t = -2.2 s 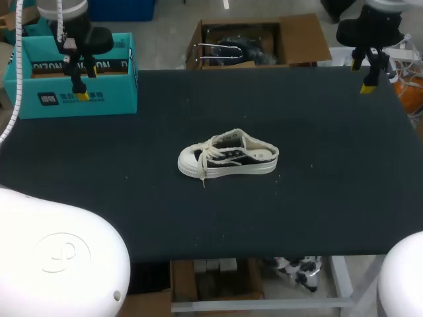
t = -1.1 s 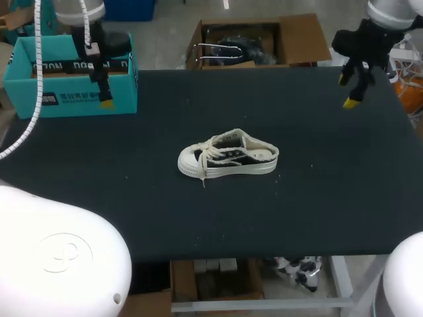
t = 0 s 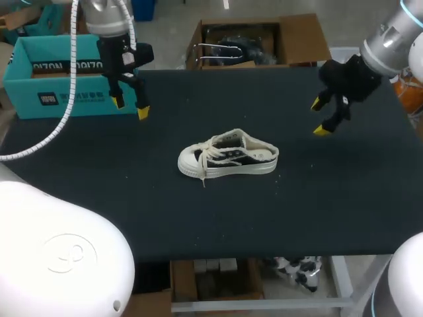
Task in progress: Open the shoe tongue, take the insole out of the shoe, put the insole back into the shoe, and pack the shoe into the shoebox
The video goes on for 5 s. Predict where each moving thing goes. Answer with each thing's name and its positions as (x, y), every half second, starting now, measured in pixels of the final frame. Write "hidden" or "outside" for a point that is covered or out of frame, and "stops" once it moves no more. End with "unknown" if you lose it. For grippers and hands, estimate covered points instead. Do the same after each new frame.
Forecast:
robot's left gripper: (130, 107) (169, 115) (191, 121) (202, 126) (208, 127) (217, 127) (236, 131) (238, 137) (240, 136) (224, 130) (199, 139)
robot's right gripper: (319, 117) (299, 136) (283, 150) (271, 157) (262, 159) stops

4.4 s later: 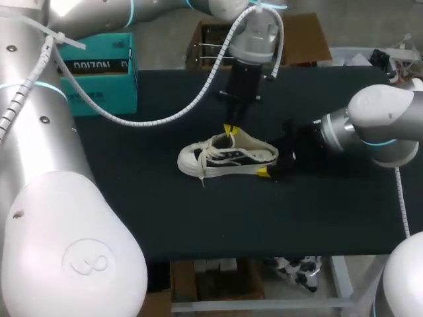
robot's left gripper: (230, 129) (202, 139) (196, 144) (200, 123) (229, 118) (234, 124) (235, 142) (229, 151) (232, 155) (230, 164) (232, 166)

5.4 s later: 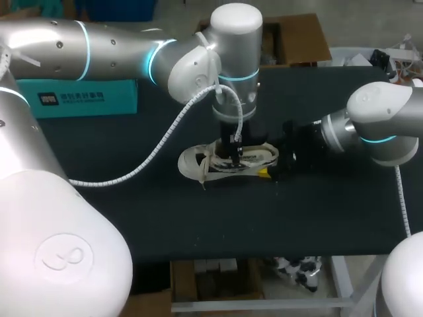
blue and white insole: (231, 160) (231, 159) (231, 158) (231, 157) (232, 153) (233, 150) (235, 152) (237, 155) stops
robot's left gripper: (234, 165) (234, 162) (234, 160) (231, 157) (229, 151) (232, 147) (243, 144) (258, 151) (263, 149) (262, 150) (266, 148)

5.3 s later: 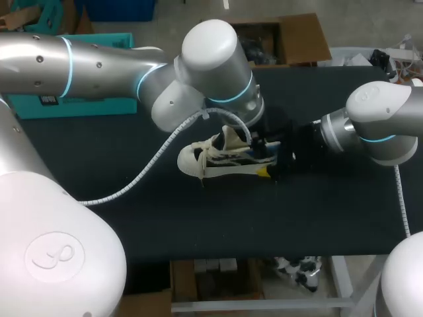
blue and white insole: (239, 153) (241, 151) (244, 146) (250, 138) (253, 129) (245, 119) (225, 107) (205, 94) (180, 90) (152, 97) (143, 103)
robot's left gripper: (264, 145) (261, 142) (262, 137) (265, 125) (260, 105) (258, 98) (240, 77) (209, 65) (161, 72) (138, 76) (130, 83)
robot's right gripper: (262, 160) (262, 160) (263, 159) (280, 155) (290, 142) (293, 127) (287, 119) (273, 115) (256, 116) (244, 124) (239, 128)

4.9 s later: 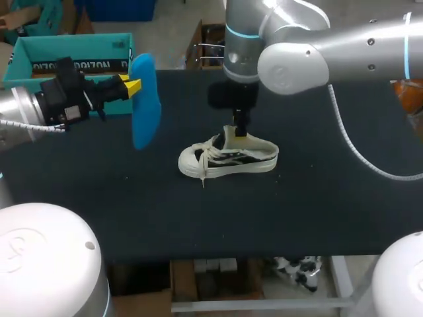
black and white canvas shoe: (229, 155) (228, 155) (227, 149) (230, 150) (232, 153) (232, 157) (232, 160) stops
blue and white insole: (145, 102) (143, 105) (157, 97) (171, 88) (181, 82) (182, 83) (187, 86) (193, 89) (199, 97) (203, 114) (203, 127)
robot's left gripper: (132, 82) (127, 86) (145, 80) (162, 70) (166, 64) (166, 64) (167, 67) (176, 69) (179, 73) (190, 92) (185, 101)
robot's right gripper: (239, 128) (238, 131) (238, 129) (241, 131) (243, 135) (244, 143) (245, 151) (256, 148) (261, 148) (279, 149) (285, 150)

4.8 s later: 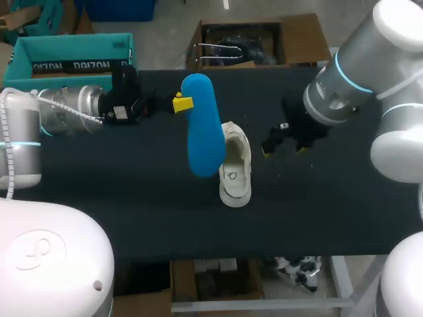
blue and white insole: (204, 126) (202, 127) (202, 127) (202, 127) (202, 127) (202, 127) (202, 127) (215, 125) (232, 129) (237, 134) (240, 144)
robot's left gripper: (186, 99) (185, 100) (185, 100) (185, 100) (185, 100) (185, 100) (185, 100) (195, 103) (216, 109) (220, 116) (210, 114)
robot's right gripper: (284, 149) (282, 150) (277, 145) (273, 142) (275, 139) (262, 149) (263, 153) (258, 153) (255, 155) (254, 156) (255, 163)

